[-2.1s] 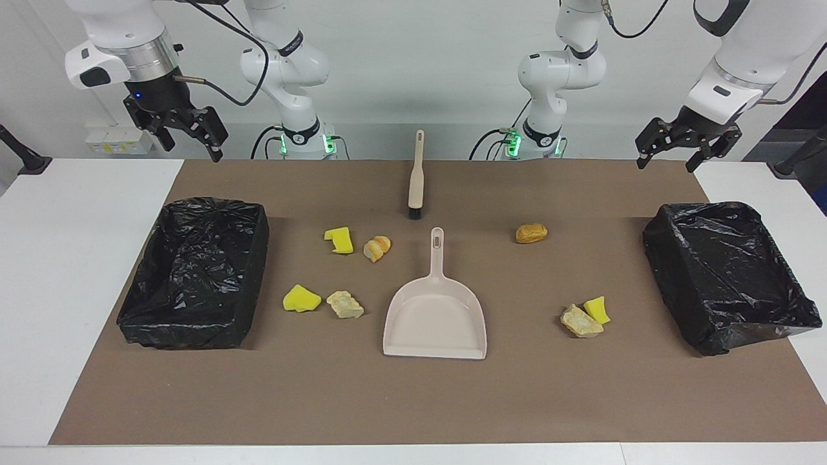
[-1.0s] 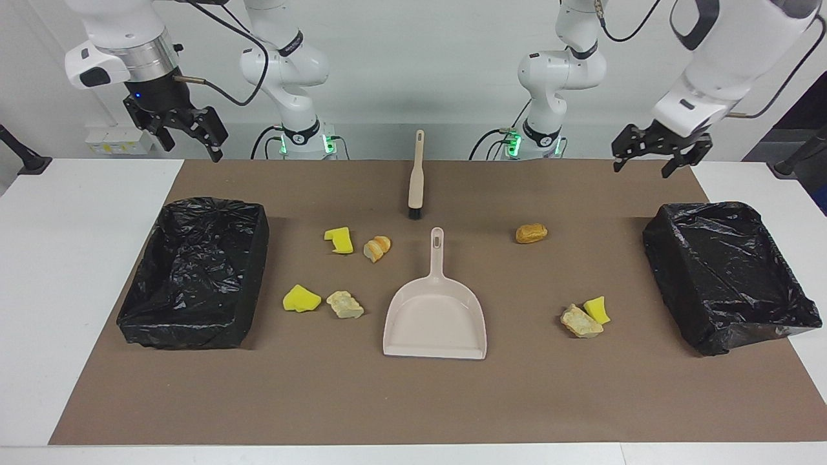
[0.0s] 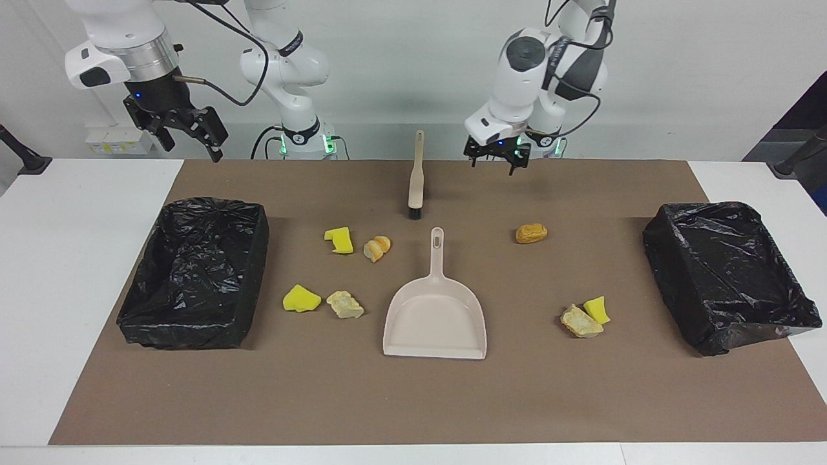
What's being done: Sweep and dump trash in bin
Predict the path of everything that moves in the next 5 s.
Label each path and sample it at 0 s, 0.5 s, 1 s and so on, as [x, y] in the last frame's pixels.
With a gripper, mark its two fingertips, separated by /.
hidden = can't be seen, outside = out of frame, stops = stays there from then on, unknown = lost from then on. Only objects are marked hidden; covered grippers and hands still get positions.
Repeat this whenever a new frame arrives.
beige dustpan: [435, 311] [435, 311] [435, 311] [435, 311] [435, 311] [434, 312] [434, 311] [460, 295] [470, 286] [449, 281] [440, 260]
beige hand brush with black bristles: [416, 180] [416, 180] [416, 180] hidden hidden hidden hidden [463, 188] [493, 210] [539, 233] [581, 262]
robot's left gripper: [451, 162]/[483, 171] [419, 151]/[448, 159] [409, 154]/[437, 162] [409, 157]/[430, 163] [411, 157]/[432, 162] [418, 158]/[426, 160] [432, 156]/[440, 157] [456, 170]/[465, 170] [503, 193]/[512, 194] [558, 208]/[568, 209] [616, 243]/[626, 245]
robot's right gripper: [173, 147]/[217, 157] [189, 143]/[235, 151] [271, 163]/[317, 169] [380, 214]/[421, 220] [417, 245]/[453, 251] [421, 255]/[450, 259] [433, 257]/[445, 258] [432, 240]/[444, 237] [408, 251]/[417, 243] [387, 249]/[391, 239] [387, 242]/[388, 232]

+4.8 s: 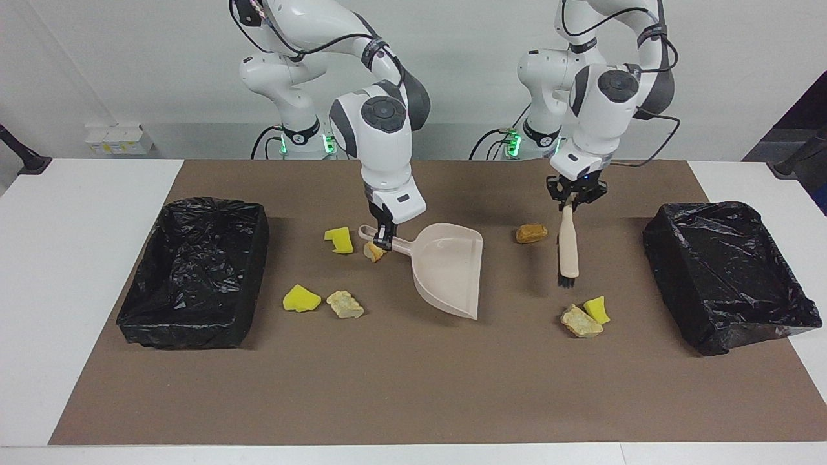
beige dustpan: [442, 265] [437, 249] [440, 251] [441, 252] [441, 253] [443, 252] [450, 250] [455, 248] [455, 249] [451, 251] [446, 253]
beige hand brush with black bristles: [567, 243] [611, 300] [562, 277] [518, 257] [497, 246] [512, 239] [538, 223] [546, 214] [523, 218] [502, 221] [499, 224]
brown bread roll: [531, 234] [531, 234] [531, 234] [531, 234] [531, 234] [531, 234] [531, 234] [524, 235] [504, 237] [483, 239] [473, 238]
yellow sponge piece: [596, 309] [593, 310] [544, 282] [500, 260] [469, 248] [459, 246] [467, 242] [471, 240] [469, 240] [463, 244] [450, 245]
pale foam chunk: [580, 322] [571, 322] [518, 297] [476, 281] [456, 275] [460, 272] [470, 269] [477, 266] [475, 266] [471, 269] [466, 271]
robot's left gripper: [602, 228]/[612, 229] [617, 267]/[627, 270] [584, 248]/[593, 254] [539, 229]/[546, 235] [511, 216]/[519, 221] [526, 203]/[535, 203] [536, 195]/[543, 190] [518, 193]/[525, 190] [498, 193]/[506, 192] [481, 194]/[489, 194] [458, 191]/[466, 191]
robot's right gripper: [386, 244]/[387, 234] [390, 244]/[390, 234] [394, 242]/[395, 232] [394, 241]/[395, 231] [394, 242]/[395, 232] [393, 246]/[393, 236] [407, 245]/[407, 235] [409, 245]/[408, 235] [407, 245]/[406, 235] [404, 247]/[402, 237] [399, 251]/[397, 241]

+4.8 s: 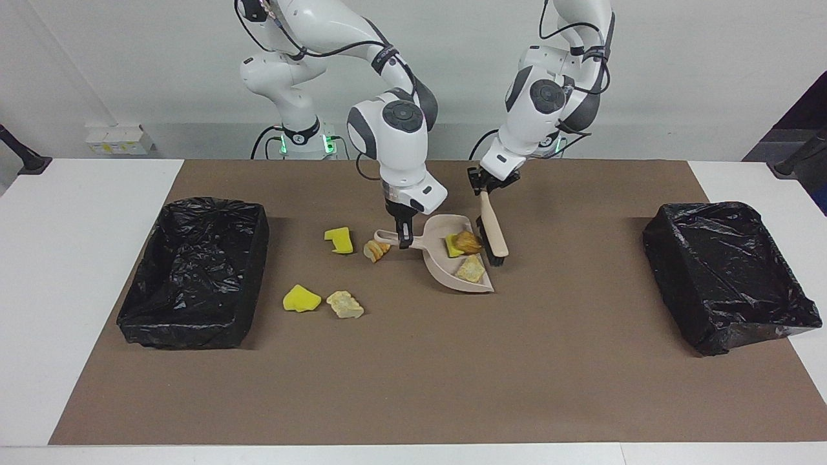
beige dustpan: [450, 252] [439, 255] [430, 258] [439, 253] [444, 251] [449, 247] [450, 247] [449, 248] [446, 251] stops
beige hand brush with black bristles: [491, 222] [516, 227] [535, 231] [551, 209] [552, 195] [515, 201] [491, 211] [477, 214] [481, 192] [473, 181] [468, 180]
brown bread roll: [468, 243] [485, 229] [499, 217] [513, 211] [516, 211] [498, 219] [473, 232] [452, 243] [452, 244] stops
yellow sponge piece: [456, 245] [436, 243] [420, 242] [426, 239] [431, 237] [435, 234] [435, 234] [434, 236] [433, 238] stops
pale foam chunk: [469, 270] [459, 274] [451, 277] [458, 270] [463, 267] [467, 263] [468, 263] [467, 264] [465, 267] stops
robot's left gripper: [453, 190]/[461, 191] [498, 199]/[507, 199] [514, 197]/[522, 196] [524, 187]/[530, 182] [509, 175]/[514, 169] [481, 183]/[488, 179] [459, 191]/[466, 190] [480, 192]/[488, 191] [469, 166]/[477, 165] [457, 156]/[465, 155] [455, 161]/[463, 161]
robot's right gripper: [398, 251]/[397, 241] [394, 254]/[393, 244] [372, 258]/[371, 247] [388, 256]/[387, 246] [401, 255]/[399, 245] [400, 256]/[398, 245] [400, 256]/[398, 245] [399, 256]/[397, 246] [396, 258]/[394, 247] [392, 259]/[390, 248] [380, 259]/[379, 248]

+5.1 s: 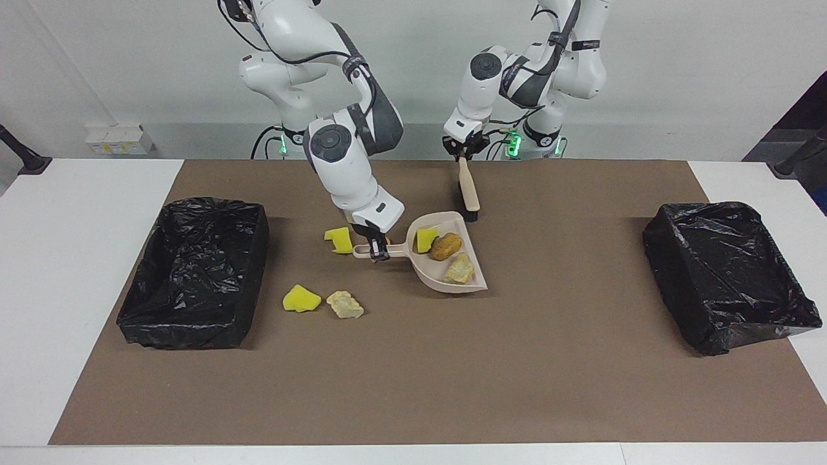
beige dustpan: [438, 252] [368, 254] [306, 253] [174, 244] [170, 248] [166, 250] [147, 235] [196, 247] [270, 263] [353, 283] [447, 297]
brown bread roll: [445, 245] [383, 248] [323, 247] [196, 241] [213, 255] [226, 266] [227, 275] stops
yellow sponge piece: [425, 239] [364, 240] [304, 239] [177, 228] [183, 233] [189, 239] [210, 257] hidden hidden [215, 261] [215, 261]
pale foam chunk: [459, 270] [391, 275] [324, 275] [181, 268] [192, 281] [200, 291] [193, 292] stops
robot's left gripper: [455, 161]/[463, 161] [452, 168]/[475, 165] [481, 187]/[512, 184] [537, 218]/[570, 214] [606, 220]/[646, 218] [619, 198]/[661, 198] [618, 200]/[660, 200] [630, 200]/[671, 198] [646, 200]/[687, 196] [642, 203]/[681, 201] [627, 206]/[668, 206]
robot's right gripper: [371, 259]/[370, 249] [290, 256]/[291, 244] [163, 241]/[169, 230] [96, 223]/[105, 212] [99, 223]/[108, 212] [91, 203]/[100, 192] [84, 180]/[95, 170] [176, 201]/[189, 193] [283, 211]/[298, 207] [385, 229]/[399, 228] [448, 235]/[462, 235]

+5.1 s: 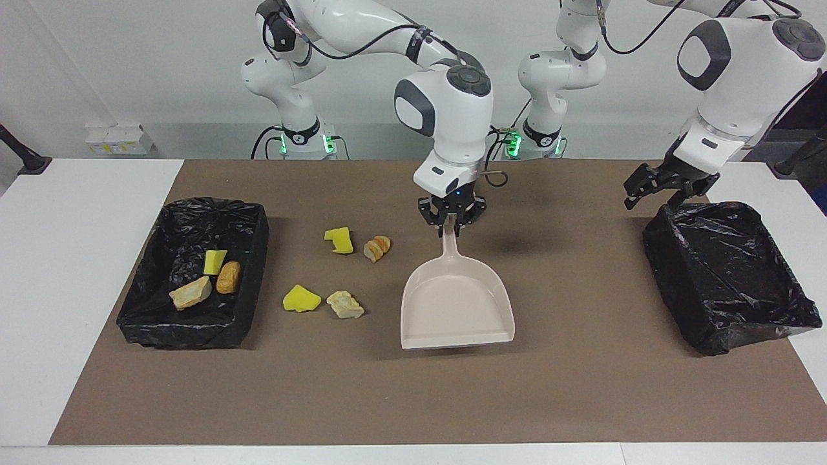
beige dustpan: [456, 297] [483, 295] [482, 296] [480, 299] [478, 302] [478, 302] [478, 302] [478, 302] [478, 302] [478, 302] [503, 316]
robot's left gripper: [626, 206]/[667, 207] [630, 208]/[672, 209] [637, 208]/[679, 208] [637, 208]/[679, 208] [635, 208]/[677, 208] [627, 223]/[668, 224] [521, 263]/[558, 266] [455, 251]/[489, 254] [458, 253]/[485, 253] [463, 245]/[477, 245] [481, 252]/[493, 252]
robot's right gripper: [453, 236]/[466, 236] [473, 238]/[485, 238] [473, 241]/[486, 241] [467, 245]/[479, 245] [451, 247]/[486, 246] [395, 226]/[438, 228] [326, 217]/[370, 220] [284, 182]/[329, 185] [276, 184]/[321, 188] [274, 177]/[320, 182] [267, 175]/[312, 180]

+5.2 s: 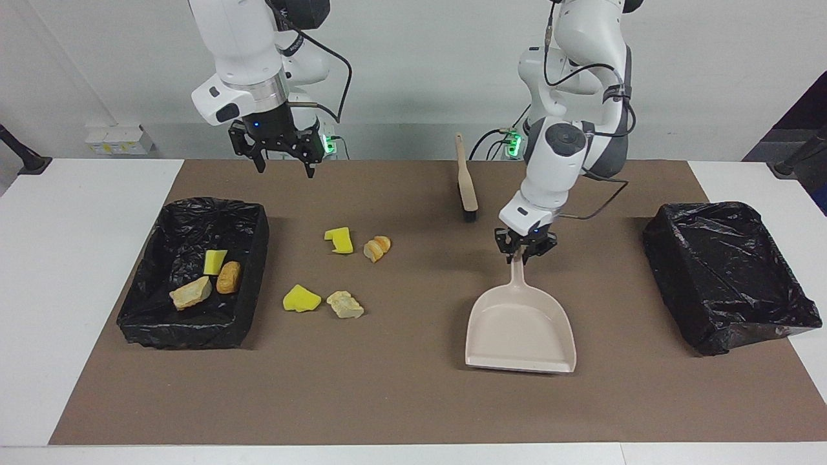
beige dustpan: [519, 324] [548, 324] [571, 318] [567, 293] [565, 281] [565, 280] [565, 280] [554, 282] [515, 279] [477, 267] [470, 261]
beige hand brush with black bristles: [467, 181] [467, 181] [467, 181] [467, 181] [467, 181] [466, 181] [464, 188] [443, 206] [403, 217] [358, 224] [327, 232]
robot's left gripper: [510, 262]/[522, 263] [572, 280]/[585, 284] [611, 272]/[622, 280] [622, 263]/[628, 274] [625, 259]/[630, 269] [625, 258]/[630, 268] [625, 258]/[630, 269] [624, 258]/[629, 269] [574, 258]/[579, 268] [525, 239]/[529, 249] [521, 234]/[526, 243]
robot's right gripper: [264, 169]/[310, 174] [325, 145]/[368, 145] [400, 133]/[437, 133] [435, 138]/[467, 136] [451, 155]/[478, 154] [454, 155]/[476, 153] [459, 162]/[467, 161] [448, 181]/[456, 181] [409, 179]/[418, 180] [365, 190]/[374, 193] [326, 198]/[336, 200]

